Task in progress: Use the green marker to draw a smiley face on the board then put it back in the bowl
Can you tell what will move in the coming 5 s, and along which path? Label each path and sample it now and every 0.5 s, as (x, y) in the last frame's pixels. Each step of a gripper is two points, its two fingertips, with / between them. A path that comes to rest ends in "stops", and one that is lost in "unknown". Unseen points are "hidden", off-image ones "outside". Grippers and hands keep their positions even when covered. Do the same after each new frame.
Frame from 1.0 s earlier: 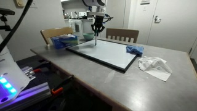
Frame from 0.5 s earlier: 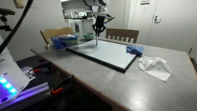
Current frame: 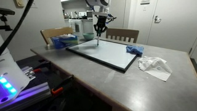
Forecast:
green marker: (99, 37) (100, 37) (102, 37) (103, 37) (104, 37) (106, 37) (106, 35) (105, 33) (103, 29) (100, 27) (93, 28)
gripper: (100, 37)/(98, 37) (101, 37)/(99, 37) (103, 37)/(101, 37) (104, 37)/(102, 37) (107, 37)/(105, 37) (107, 37)/(105, 37) (108, 37)/(106, 37) (109, 33)/(107, 34) (104, 29)/(102, 29) (101, 25)/(99, 25) (94, 27)/(92, 27)

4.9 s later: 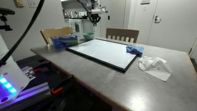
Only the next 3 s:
green marker: (94, 27) (92, 29) (91, 30) (90, 32) (89, 33) (89, 34) (89, 36)
gripper: (95, 26)/(94, 26) (92, 28)/(91, 28) (90, 31)/(89, 31) (90, 33)/(88, 33) (90, 33)/(89, 33) (92, 32)/(88, 32) (96, 30)/(89, 31)

